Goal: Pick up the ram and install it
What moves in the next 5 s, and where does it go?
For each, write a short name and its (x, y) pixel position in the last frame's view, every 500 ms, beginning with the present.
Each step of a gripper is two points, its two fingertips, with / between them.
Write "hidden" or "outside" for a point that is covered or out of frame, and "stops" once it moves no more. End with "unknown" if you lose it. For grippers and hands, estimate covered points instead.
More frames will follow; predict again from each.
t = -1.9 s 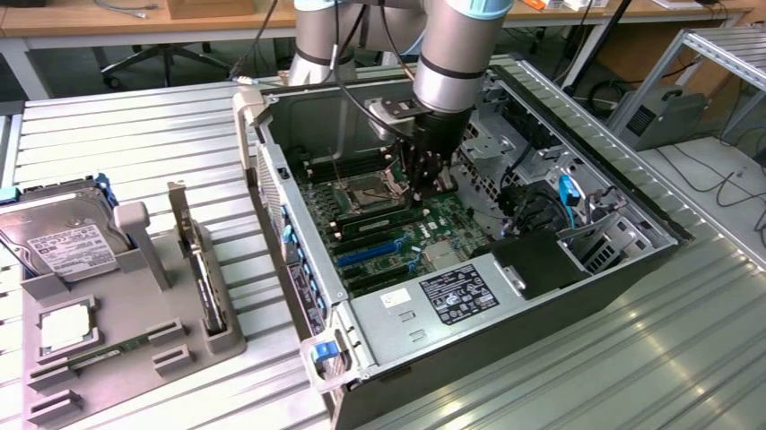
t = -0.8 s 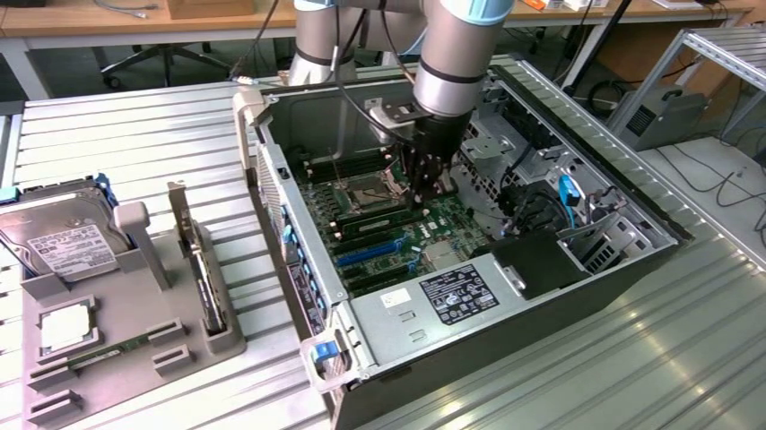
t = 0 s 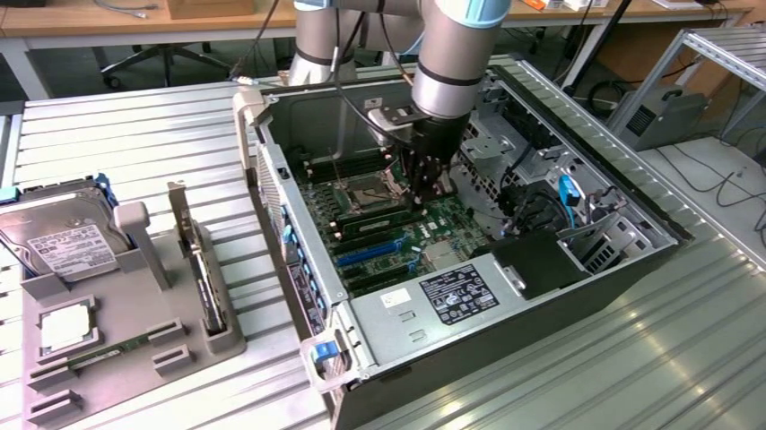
gripper: (412, 207)/(412, 208) (412, 202)/(413, 202) (390, 207)/(390, 207) (383, 212)/(383, 213) (383, 215)/(384, 215) (386, 207)/(386, 207) stops

